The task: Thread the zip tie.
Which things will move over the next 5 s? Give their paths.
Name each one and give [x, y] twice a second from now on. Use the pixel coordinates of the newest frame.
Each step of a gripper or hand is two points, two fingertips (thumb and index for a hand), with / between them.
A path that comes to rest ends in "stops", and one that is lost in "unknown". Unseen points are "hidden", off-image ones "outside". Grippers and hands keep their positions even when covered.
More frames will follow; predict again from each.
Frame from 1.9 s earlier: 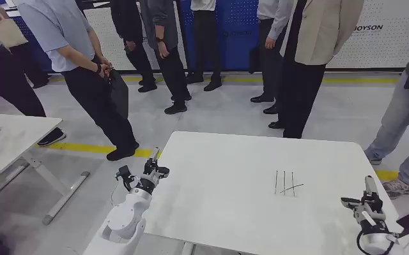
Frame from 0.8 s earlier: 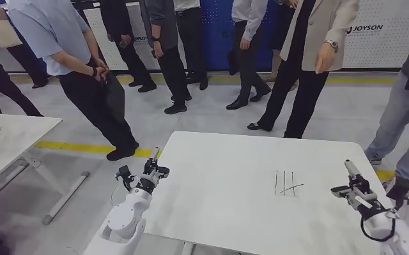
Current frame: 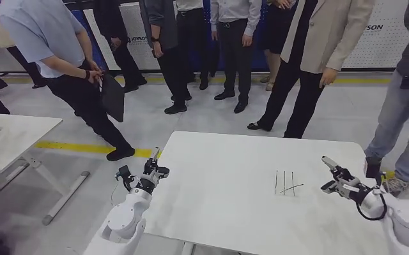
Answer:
black zip tie: [292, 188] [292, 188] [292, 188] [292, 188] [292, 188] [292, 188] [292, 188] [292, 188] [295, 187] [297, 186] [285, 176]
robot's right gripper: [323, 157]/[323, 185] [306, 158]/[315, 185] [301, 163]/[314, 187] [295, 166]/[309, 189] [295, 167]/[308, 191] [297, 174]/[303, 187] [297, 178]/[302, 186] [298, 179]/[301, 185] [301, 182]/[301, 182] [307, 178]/[307, 178] [301, 170]/[301, 170]

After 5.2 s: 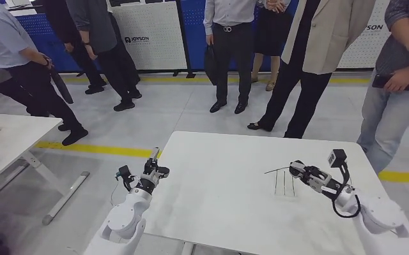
black zip tie: [277, 170] [267, 171] [262, 169] [260, 167] [257, 168] [253, 171] [250, 172] stops
robot's left gripper: [164, 167]/[156, 146] [164, 167]/[156, 146] [193, 182]/[195, 163] [199, 182]/[202, 163] [228, 190]/[236, 173] [241, 187]/[248, 170] [245, 183]/[255, 166] [245, 177]/[255, 158] [248, 175]/[256, 160] [252, 174]/[257, 166] [255, 170]/[255, 170]
robot's right gripper: [289, 163]/[289, 164] [278, 166]/[278, 166] [274, 164]/[274, 164] [275, 164]/[275, 164] [267, 166]/[267, 166] [263, 169]/[263, 169] stops

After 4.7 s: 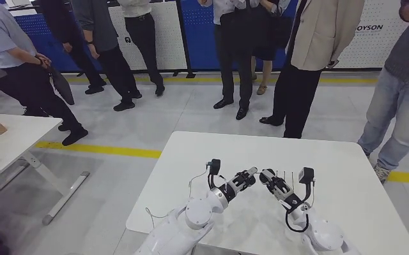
black zip tie: [250, 173] [250, 173] [245, 171] [240, 169] [236, 167] stops
robot's left gripper: [252, 174]/[257, 166] [255, 170]/[255, 169] [250, 166]/[250, 166] [246, 164]/[246, 164] [241, 165]/[241, 165] stops
robot's right gripper: [261, 170]/[261, 170] [261, 170]/[261, 170] [277, 166]/[272, 178] [285, 167]/[277, 182] [290, 163]/[292, 178] [291, 160]/[296, 174] [280, 164]/[303, 176] [281, 163]/[310, 171] [273, 173]/[302, 174] [270, 175]/[298, 174] [266, 179]/[293, 181]

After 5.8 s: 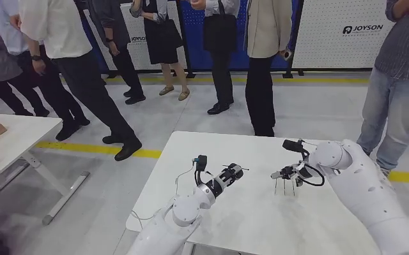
robot's right gripper: [270, 176]/[296, 181] [279, 181]/[290, 183] [278, 181]/[291, 184] [277, 182]/[288, 184] [274, 173]/[285, 176] [274, 175]/[288, 179] [272, 172]/[293, 178] [269, 171]/[285, 175] [268, 169]/[282, 174] [270, 167]/[286, 173] [271, 167]/[291, 174]

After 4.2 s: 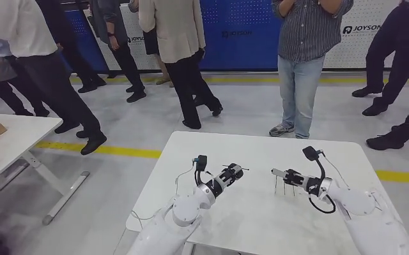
robot's right gripper: [271, 171]/[285, 176] [270, 167]/[286, 173] [271, 170]/[295, 176] [270, 167]/[294, 172] [271, 171]/[295, 175] [276, 177]/[289, 179] [277, 180]/[287, 182] [278, 181]/[284, 182] [280, 182]/[283, 182] [281, 179]/[281, 179] [282, 178]/[283, 178]

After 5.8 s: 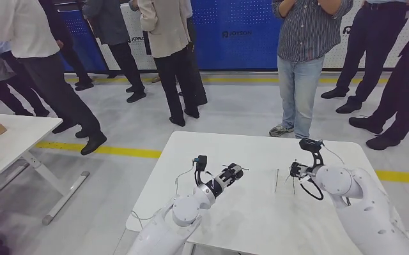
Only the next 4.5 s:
black zip tie: [236, 167] [236, 167] [236, 167] [240, 168] [245, 168] [246, 168] [249, 168] stops
black zip tie: [291, 171] [291, 172] [295, 163] [294, 163] [293, 164] [289, 162] [287, 162] [287, 162] [284, 163] [277, 165]
robot's left gripper: [241, 165]/[241, 165] [241, 165]/[241, 165] [241, 165]/[241, 165] [245, 165]/[245, 165] [251, 166]/[251, 166] [251, 166]/[251, 166] [255, 166]/[255, 166] stops
robot's right gripper: [289, 168]/[289, 169] [288, 168]/[288, 169] [292, 159]/[292, 159] [290, 161]/[291, 161] [290, 161]/[291, 161] [285, 156]/[285, 156] [285, 156]/[285, 156] [285, 157]/[285, 157] [281, 158]/[282, 158] [277, 159]/[277, 160]

